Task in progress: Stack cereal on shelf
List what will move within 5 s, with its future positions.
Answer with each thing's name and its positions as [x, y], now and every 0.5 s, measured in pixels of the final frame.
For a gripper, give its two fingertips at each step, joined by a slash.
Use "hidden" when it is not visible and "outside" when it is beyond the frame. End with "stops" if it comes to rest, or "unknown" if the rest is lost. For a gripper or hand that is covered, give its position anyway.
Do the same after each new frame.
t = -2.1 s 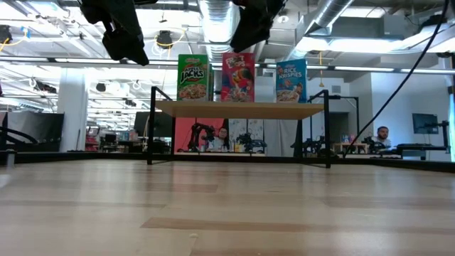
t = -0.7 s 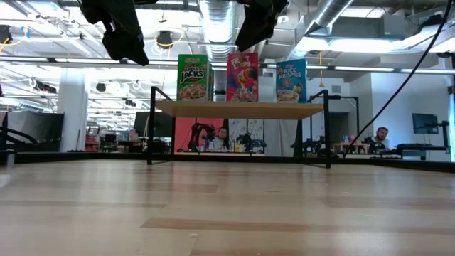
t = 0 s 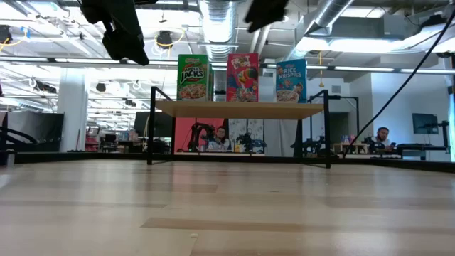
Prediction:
robot's left gripper: [148, 63]/[140, 35] [148, 63]/[139, 35] [148, 62]/[140, 35] [148, 62]/[140, 35] [148, 62]/[141, 33] [146, 63]/[140, 33] [81, 25]/outside outside outside outside outside
robot's right gripper: [244, 22]/[248, 32] outside outside outside outside outside outside outside outside outside outside

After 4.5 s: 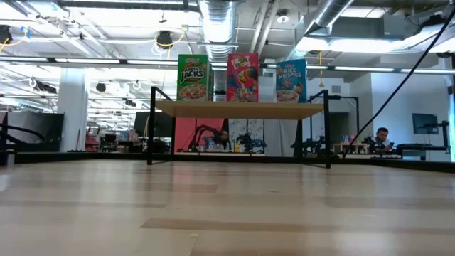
blue Rice Krispies box: hidden hidden hidden hidden hidden [10, 85] [88, 58] [205, 16] [259, 1] [275, 1] [282, 1]
robot's left gripper: outside outside outside outside outside outside [82, 22]/outside outside outside outside outside

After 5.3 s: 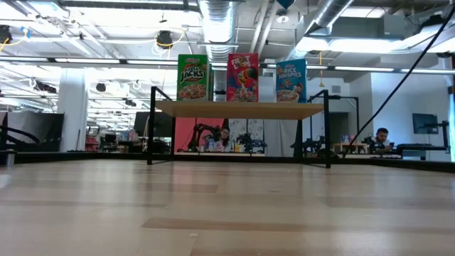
blue Rice Krispies box: [285, 1] [285, 1] hidden hidden hidden [325, 24] [315, 36] [299, 57] [294, 70] [294, 73] [294, 75]
robot's right gripper: outside outside outside outside outside outside [317, 20]/[321, 28] [297, 40]/[304, 45] [289, 54]/[297, 58] [289, 56]/[297, 60] [289, 62]/[299, 66]

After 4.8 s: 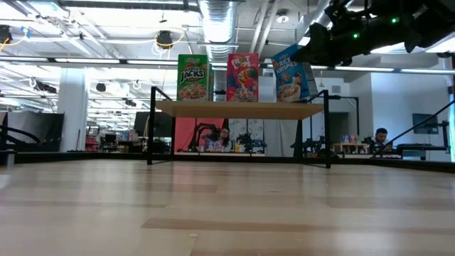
robot's right gripper: [289, 59]/[298, 62] [289, 63]/[300, 67] [295, 66]/[306, 69] [299, 67]/[311, 70] [300, 68]/[311, 70] [303, 66]/[314, 68] [310, 68]/[322, 71] [309, 63]/[319, 69] [302, 62]/[310, 70] stops

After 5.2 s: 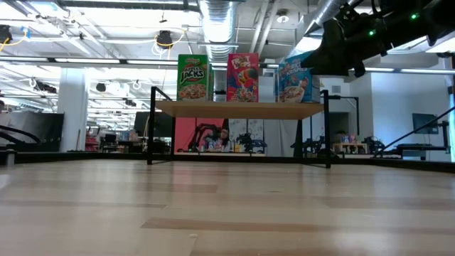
robot's right gripper: [299, 65]/[309, 73] [300, 67]/[310, 74] [301, 71]/[312, 77] [301, 68]/[310, 75] [307, 67]/[319, 73] [307, 71]/[319, 77] [304, 71]/[315, 77] [303, 69]/[314, 75] [304, 54]/[313, 62] [309, 45]/[315, 54] [301, 60]/[307, 68]

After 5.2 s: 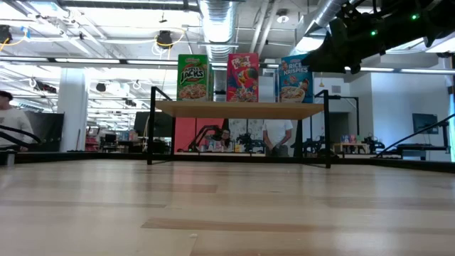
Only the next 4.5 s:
robot's left gripper: outside outside outside outside outside [120, 5]/outside [96, 47]/[50, 14] [90, 48]/[41, 20] [92, 46]/[43, 23] [101, 53]/[64, 36]
robot's right gripper: [300, 63]/[307, 70] [300, 66]/[309, 73] [301, 67]/[309, 73] [306, 41]/[311, 53] outside/[336, 16] outside/[354, 14] [379, 13]/[364, 33] [377, 25]/[363, 45] [373, 47]/[360, 66] [373, 57]/[358, 71]

